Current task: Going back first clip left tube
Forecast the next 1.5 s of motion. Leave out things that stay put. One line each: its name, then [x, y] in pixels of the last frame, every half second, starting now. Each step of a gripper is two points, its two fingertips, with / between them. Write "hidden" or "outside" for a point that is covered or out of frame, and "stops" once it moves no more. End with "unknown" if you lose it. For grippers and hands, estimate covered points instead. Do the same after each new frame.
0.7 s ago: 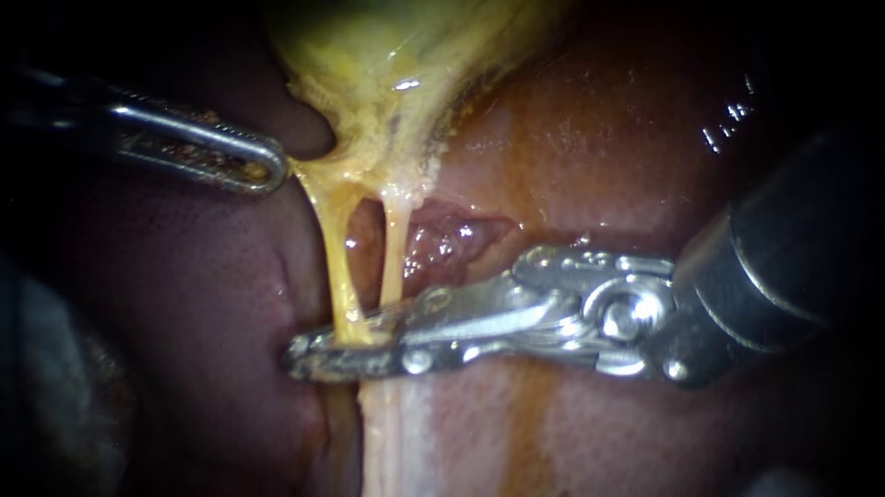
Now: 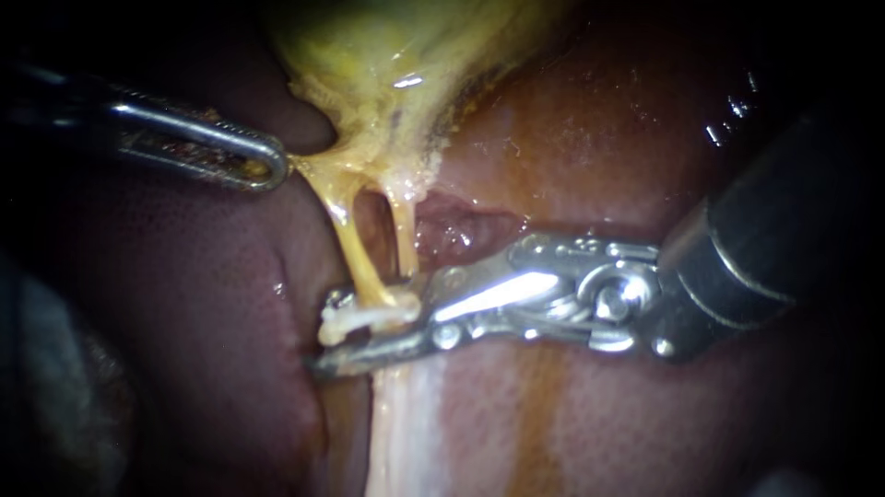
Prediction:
white surgical clip: [368, 316] [361, 316] [363, 319] [378, 338]
left gripper: [288, 162]/[282, 174] [288, 162]/[282, 174] [291, 164]/[285, 176] [339, 193]/[332, 205]
right gripper: [330, 297]/[308, 367] [383, 254]/[366, 335] [517, 253]/[511, 338] [555, 251]/[552, 338]

